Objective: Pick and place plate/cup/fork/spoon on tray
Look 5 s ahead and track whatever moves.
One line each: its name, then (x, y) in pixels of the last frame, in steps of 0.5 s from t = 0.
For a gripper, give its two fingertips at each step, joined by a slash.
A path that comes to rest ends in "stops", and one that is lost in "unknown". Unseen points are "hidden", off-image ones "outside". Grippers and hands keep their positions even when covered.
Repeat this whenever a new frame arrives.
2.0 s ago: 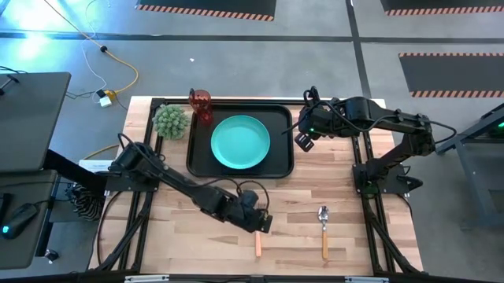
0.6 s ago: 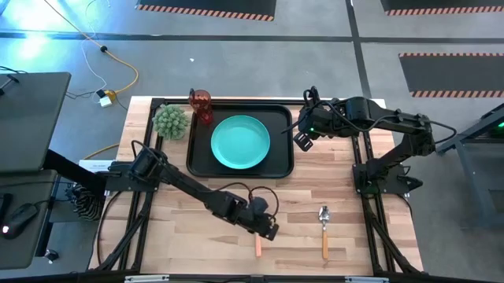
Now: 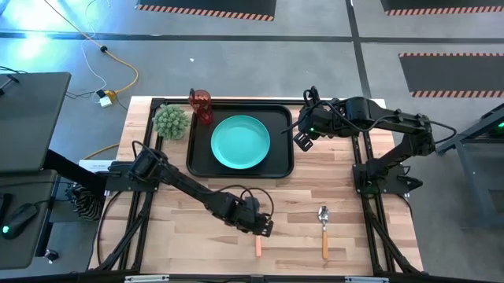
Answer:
fork with pink handle: (258, 233) (258, 233) (258, 232) (256, 232) (251, 229) (248, 227) (250, 223) (261, 208) (275, 192) (279, 166) (280, 142)
robot's left gripper: (255, 229)/(261, 231) (253, 228)/(259, 230) (253, 229)/(259, 231) (248, 226)/(254, 228) (244, 224)/(247, 225) (243, 220)/(245, 221) (249, 216)/(250, 216) (262, 212)/(264, 212) (275, 192)/(276, 192) (282, 165)/(284, 166) (280, 141)/(282, 141)

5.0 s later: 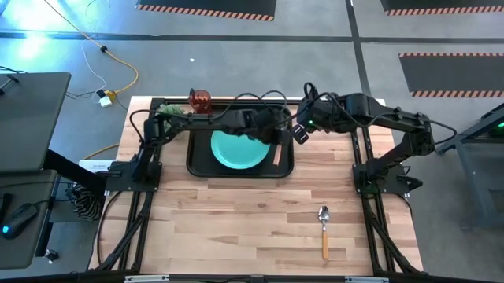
fork with pink handle: (280, 142) (279, 135) (276, 128) (277, 135) (276, 143) stops
robot's left gripper: (280, 141)/(282, 141) (278, 133)/(279, 134) (275, 126)/(276, 127) (277, 135)/(278, 135) (276, 142)/(278, 142) stops

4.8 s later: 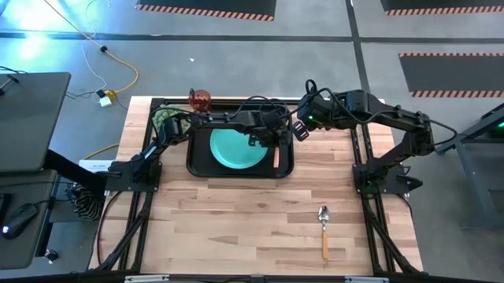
robot's left gripper: (276, 146)/(279, 146) (276, 145)/(279, 145) (276, 147)/(279, 147) (275, 148)/(281, 148) (277, 149)/(283, 149) (281, 139)/(287, 140) (278, 124)/(283, 125) (252, 114)/(257, 119) (231, 125)/(234, 132) (220, 143)/(222, 149) (214, 146)/(215, 153)
robot's right gripper: (303, 117)/(307, 114) (303, 118)/(307, 115) (303, 118)/(307, 115) (303, 118)/(306, 115) (303, 118)/(306, 116) (302, 120)/(306, 117) (301, 115)/(304, 111) (301, 127)/(304, 124) (297, 146)/(300, 144) (286, 158)/(289, 157) (281, 155)/(284, 155)

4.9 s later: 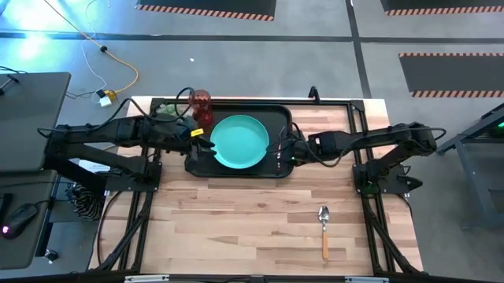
fork with pink handle: (280, 148) (280, 148) (280, 148) (280, 148) (280, 148) (280, 148) (280, 148) (280, 148) (280, 147) (282, 141) (286, 131)
robot's right gripper: (280, 157)/(284, 157) (280, 144)/(286, 143) (274, 143)/(280, 143) (276, 141)/(282, 141) (277, 144)/(283, 144) (278, 149)/(284, 149) (276, 151)/(282, 151) (277, 151)/(280, 151) (278, 150)/(279, 150) (282, 141)/(283, 141) (287, 131)/(289, 130)

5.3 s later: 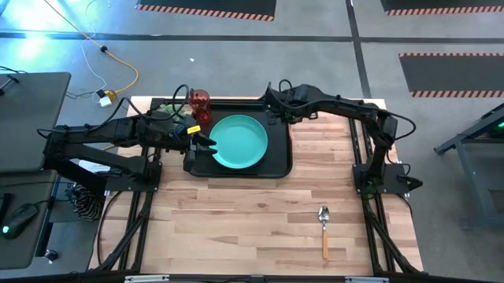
fork with pink handle: (289, 123) (287, 131) (284, 140) stops
robot's right gripper: (288, 118)/(289, 118) (284, 133)/(285, 133) (282, 145)/(283, 145) (283, 146)/(284, 146) (284, 144)/(285, 144) stops

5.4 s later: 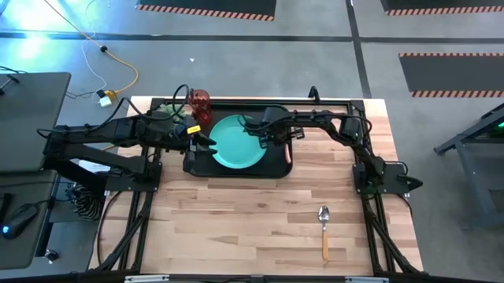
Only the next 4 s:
robot's left gripper: (216, 144)/(217, 152) (216, 144)/(217, 152) (216, 144)/(217, 152) (216, 144)/(217, 152) (216, 144)/(217, 152) (216, 144)/(217, 152) (216, 144)/(217, 152) (215, 133)/(217, 140) (213, 122)/(216, 129)
robot's right gripper: (286, 142)/(286, 142) (287, 137)/(287, 137) (287, 135)/(287, 135) (288, 141)/(288, 141) (286, 141)/(286, 141) (283, 130)/(283, 130) (283, 129)/(283, 129) (287, 117)/(287, 117) (288, 127)/(288, 127)

